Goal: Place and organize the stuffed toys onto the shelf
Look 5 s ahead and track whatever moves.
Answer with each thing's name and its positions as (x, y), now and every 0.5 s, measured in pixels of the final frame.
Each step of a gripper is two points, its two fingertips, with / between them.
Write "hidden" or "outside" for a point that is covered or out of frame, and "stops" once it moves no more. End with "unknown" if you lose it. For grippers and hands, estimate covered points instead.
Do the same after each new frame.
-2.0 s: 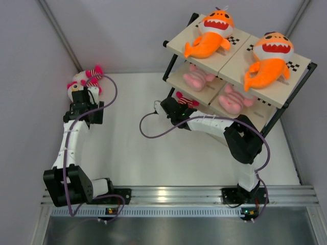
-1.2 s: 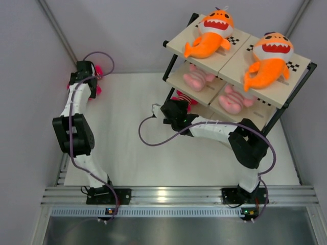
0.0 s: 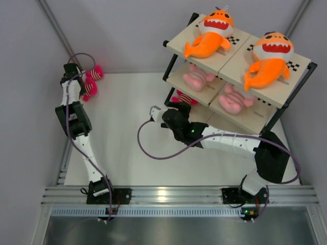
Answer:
pink striped plush with tan face: (82, 89) (108, 107) (147, 137) (148, 144) (161, 146) (191, 137) (208, 119) (214, 118) (214, 117) (217, 120) (217, 119)
robot's left gripper: (79, 97)/(79, 97) (104, 108)/(104, 108) (139, 137)/(139, 137) (141, 142)/(141, 142) (140, 142)/(141, 145) (133, 132)/(138, 137) (131, 131)/(136, 136) (130, 131)/(135, 137) (130, 132)/(135, 138) (130, 133)/(135, 138) (123, 97)/(131, 100)
robot's right gripper: (179, 115)/(183, 102) (168, 122)/(178, 102) (162, 146)/(163, 122) (154, 158)/(153, 137) (160, 149)/(160, 148) (187, 134)/(187, 133) (204, 122)/(204, 121) (205, 122)/(206, 122) (204, 125)/(205, 123) (204, 126)/(209, 118) (197, 125)/(203, 115)

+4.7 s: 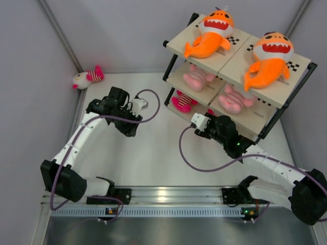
pink striped plush with white face: (87, 78) (87, 78) (87, 78) (87, 78) (87, 79) (108, 95) (129, 121) (135, 140) (163, 141) (201, 140) (222, 141)
robot's left gripper: (129, 130)/(135, 135) (108, 79)/(116, 80) (93, 85)/(103, 85) (89, 74)/(103, 74) (94, 75)/(95, 75) (108, 79)/(109, 79) (133, 120)/(133, 121) (139, 138)/(139, 139) (131, 128)/(139, 140) (121, 123)/(132, 133) (121, 122)/(132, 133)
robot's right gripper: (202, 126)/(207, 117) (193, 126)/(199, 115) (189, 131)/(195, 119) (192, 137)/(199, 125) (191, 137)/(197, 125) (187, 128)/(198, 114) (161, 134)/(170, 113) (141, 147)/(146, 131) (158, 143)/(158, 142) (204, 140)/(205, 139) (218, 138)/(219, 138)

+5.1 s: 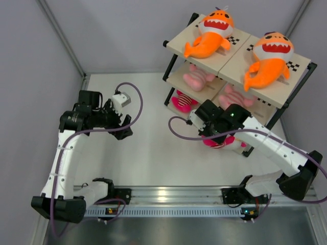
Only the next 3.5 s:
pink striped plush with white face: (223, 141) (225, 145) (231, 135) (230, 127) (231, 127) (237, 131) stops
robot's left gripper: (121, 122)/(132, 133) (123, 121)/(133, 132) (123, 120)/(134, 131) (123, 119)/(134, 129) (123, 119)/(134, 129) (123, 118)/(134, 129) (122, 121)/(133, 132) (115, 133)/(128, 142)
robot's right gripper: (217, 139)/(218, 138) (219, 145)/(219, 145) (235, 135)/(235, 134) (229, 130)/(230, 130) (227, 132)/(228, 131) (235, 145)/(238, 132) (221, 145)/(225, 126) (199, 151)/(209, 132)

